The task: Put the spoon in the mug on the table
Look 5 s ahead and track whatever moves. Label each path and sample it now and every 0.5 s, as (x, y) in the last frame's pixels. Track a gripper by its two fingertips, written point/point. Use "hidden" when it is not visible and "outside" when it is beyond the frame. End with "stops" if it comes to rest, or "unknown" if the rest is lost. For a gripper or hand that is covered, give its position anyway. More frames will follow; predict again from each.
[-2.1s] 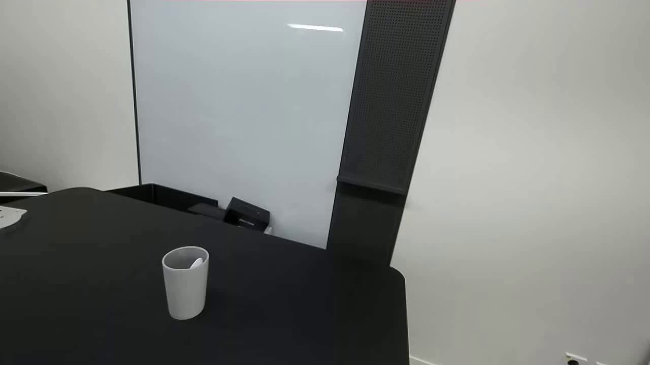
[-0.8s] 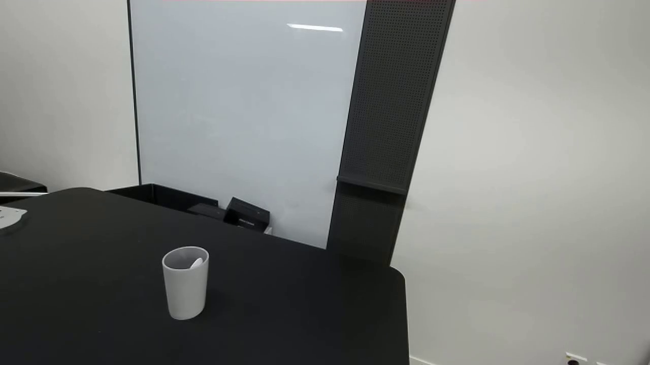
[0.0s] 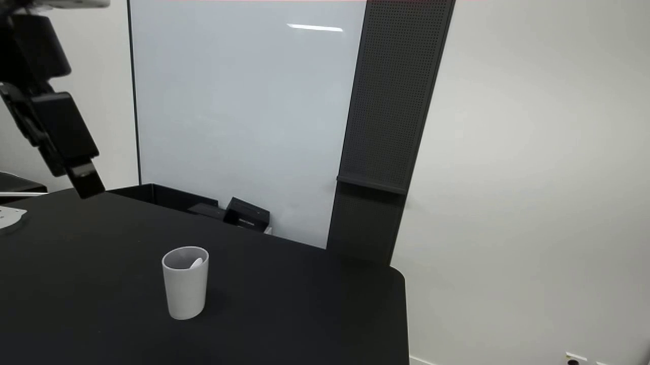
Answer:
gripper: (93, 191)/(68, 172) (141, 228)/(119, 200) (178, 255)/(155, 226) (221, 259)/(197, 232) (227, 246)/(205, 222) (225, 244)/(203, 220) (223, 246)/(201, 222) (218, 263)/(199, 238) (213, 263)/(194, 239) (222, 261)/(200, 240) (215, 274)/(194, 253)

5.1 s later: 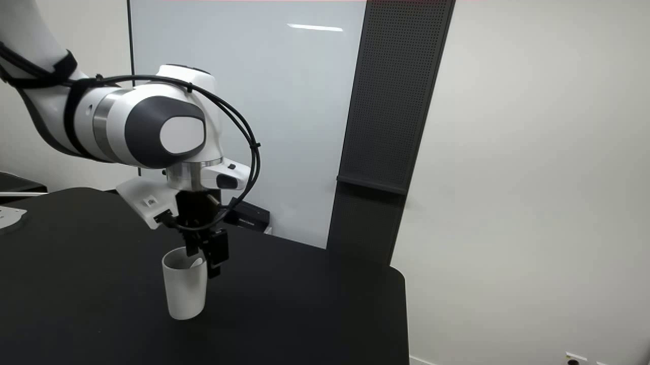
white plastic spoon: (189, 279) (189, 280) (189, 281) (187, 274) (186, 258) (194, 204) (172, 246) (148, 294) (166, 308) (170, 329) (177, 344)
gripper: (214, 275)/(194, 255) (207, 273)/(198, 265) (203, 267)/(201, 266) (203, 259)/(202, 258) (196, 241)/(195, 240) (205, 184)/(204, 184) (184, 203)/(182, 202) (164, 275)/(162, 274) (190, 298)/(189, 297) (200, 322)/(198, 321) (206, 342)/(204, 340)

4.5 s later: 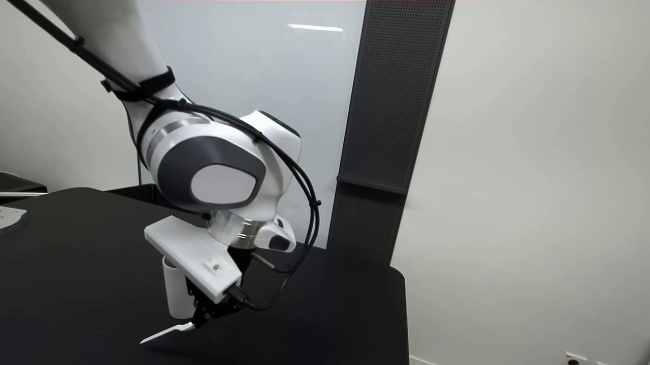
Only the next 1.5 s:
white plastic spoon: (171, 331) (177, 345) (180, 351) (180, 351)
gripper: (200, 324)/(199, 322) (207, 342)/(204, 340) (239, 320)/(219, 306) (266, 272)/(236, 254)

